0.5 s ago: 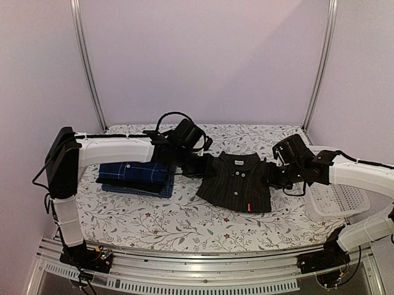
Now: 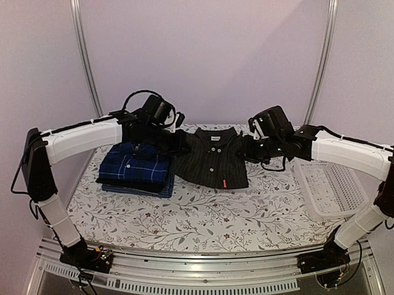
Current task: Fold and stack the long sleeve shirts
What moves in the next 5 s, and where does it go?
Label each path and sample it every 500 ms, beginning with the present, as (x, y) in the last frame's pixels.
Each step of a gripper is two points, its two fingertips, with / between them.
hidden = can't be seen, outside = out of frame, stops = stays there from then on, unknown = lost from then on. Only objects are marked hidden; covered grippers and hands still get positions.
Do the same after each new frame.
dark pinstriped shirt: (211, 158) (178, 155) (145, 151) (134, 152) (137, 156) (137, 157) (137, 157) (130, 157) (116, 156) (104, 154) (103, 154)
stack of folded blue and black shirts: (137, 170) (137, 170) (137, 170) (137, 170) (137, 170) (137, 170) (137, 170) (130, 169) (118, 168) (106, 167) (105, 167)
robot's left gripper: (189, 152)/(190, 151) (138, 132)/(139, 132) (112, 136)/(113, 136) (110, 157)/(112, 156) (100, 152)/(111, 148) (140, 146)/(159, 142) (183, 168)/(204, 169) (183, 177)/(203, 178) (165, 174)/(184, 173) (141, 172)/(159, 168) (142, 171)/(161, 169)
robot's right gripper: (237, 155)/(237, 155) (180, 137)/(181, 137) (157, 145)/(157, 146) (161, 156)/(164, 158) (168, 151)/(182, 157) (189, 137)/(209, 143) (217, 141)/(239, 147) (224, 150)/(245, 156) (225, 153)/(247, 159) (225, 156)/(247, 161) (227, 157)/(249, 162)

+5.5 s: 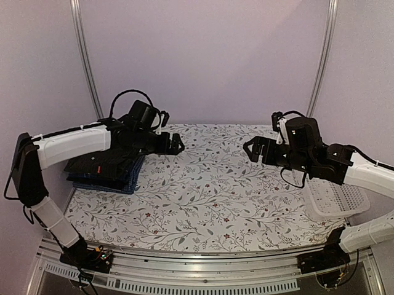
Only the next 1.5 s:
robot's left gripper: (162, 149)/(184, 148) (142, 148)/(164, 147) (131, 150)/(152, 149) (129, 149)/(151, 148)
robot's right gripper: (245, 145)/(268, 150) (277, 136)/(298, 141) (276, 143)/(298, 146) (275, 144)/(297, 146)

